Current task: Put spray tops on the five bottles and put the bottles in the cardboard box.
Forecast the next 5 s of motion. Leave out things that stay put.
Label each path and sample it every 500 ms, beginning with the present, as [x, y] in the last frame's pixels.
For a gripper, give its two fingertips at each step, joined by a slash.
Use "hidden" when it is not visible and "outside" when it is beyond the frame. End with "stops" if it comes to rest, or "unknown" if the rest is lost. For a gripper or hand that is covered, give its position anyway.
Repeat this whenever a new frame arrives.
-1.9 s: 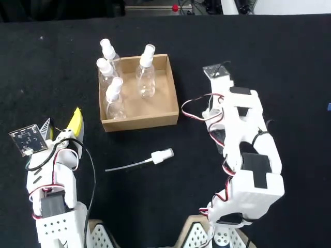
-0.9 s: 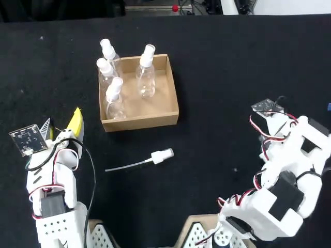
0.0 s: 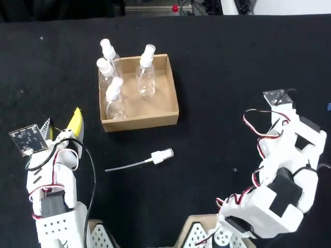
left gripper: [50, 118]/[78, 107] [50, 118]/[78, 107] [50, 118]/[78, 107] [50, 118]/[77, 107] [49, 122]/[78, 113] [71, 130]/[99, 127] [109, 139]/[132, 146] [147, 149]/[165, 165] [157, 150]/[172, 170] [159, 153]/[169, 170] [155, 152]/[163, 166]
right gripper: [269, 156]/[288, 145] [274, 164]/[286, 145] [275, 163]/[288, 148] [273, 163]/[287, 148] [279, 151]/[295, 139] [288, 141]/[305, 132] [295, 138]/[313, 131] [302, 135]/[321, 130] [301, 136]/[321, 132] [300, 137]/[320, 133] [299, 135]/[319, 131]

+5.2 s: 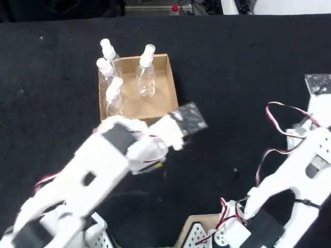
white spray top with tube: hidden hidden hidden [139, 47] [162, 44] [180, 57] [191, 56] [201, 56] [207, 58] [206, 58] [199, 55]
left gripper: [152, 151]/[160, 165] [138, 107]/[155, 119] [125, 64]/[151, 73] [128, 35]/[157, 43] [153, 31]/[180, 42] [172, 44]/[198, 56] [185, 42]/[210, 54] [196, 42]/[220, 53] [203, 45]/[223, 55] [203, 45]/[222, 55] [195, 43]/[215, 52]
right gripper: [298, 133]/[319, 130] [249, 125]/[271, 120] [200, 117]/[224, 110] [170, 112]/[194, 104] [169, 112]/[193, 104] [169, 112]/[193, 104] [171, 113]/[195, 105] stops

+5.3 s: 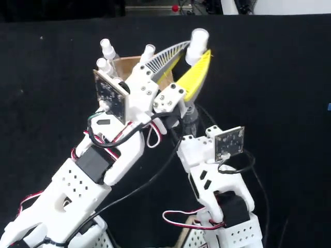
clear plastic bottle: [188, 122] [188, 122] [188, 122] [188, 122] [188, 123] [190, 123] [185, 106] [180, 88] [170, 86] [162, 88] [161, 91]
white spray top with tube: [195, 54] [190, 54] [190, 63] [194, 80] [189, 106] [194, 106] [188, 88] [183, 71] [172, 69] [163, 72] [162, 76]
left gripper: [190, 41]/[210, 50] [183, 44]/[203, 49] [184, 53]/[203, 58] [190, 70]/[208, 76] [169, 83]/[200, 90] [99, 67]/[132, 64] [81, 86]/[102, 83] [64, 105]/[71, 102] [61, 110]/[65, 107] stops
right gripper: [173, 114]/[198, 105] [173, 114]/[198, 105] [173, 114]/[198, 105] [173, 114]/[198, 105] [173, 113]/[199, 105] [177, 110]/[204, 104] [171, 92]/[198, 86] [164, 75]/[192, 69] [155, 72]/[181, 66] [148, 74]/[171, 68] [148, 78]/[170, 72]

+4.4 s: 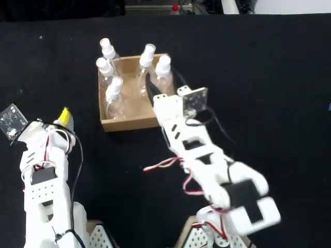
clear plastic bottle: [162, 87] [161, 90] [161, 94] [160, 98] [163, 97] [161, 98] stops
white spray top with tube: [163, 71] [162, 75] [162, 79] [161, 83] [164, 81] [161, 83] stops
left gripper: [62, 111]/[66, 107] [62, 111]/[66, 107] [62, 111]/[66, 107] [62, 111]/[66, 107] [62, 111]/[66, 107] [62, 111]/[66, 107] [62, 111]/[66, 107] [60, 113]/[64, 110] [57, 116]/[61, 113] [54, 120]/[59, 117] [60, 125]/[65, 123]
right gripper: [148, 73]/[171, 67] [148, 77]/[170, 71] [148, 81]/[169, 76] [147, 86]/[168, 81] [150, 85]/[172, 79] [147, 86]/[169, 79] [145, 86]/[174, 78] [151, 83]/[183, 75] [161, 77]/[190, 70] [170, 72]/[197, 65] [192, 98]/[204, 95]

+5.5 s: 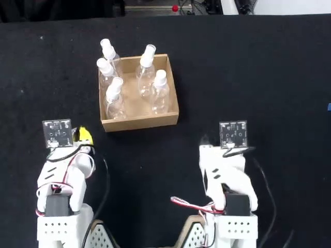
left gripper: [77, 128]/[82, 127] [74, 159]/[79, 158] [74, 167]/[79, 167] [79, 171]/[84, 172] stops
right gripper: [204, 135]/[210, 134] [211, 163]/[216, 162] [211, 171]/[216, 169] stops

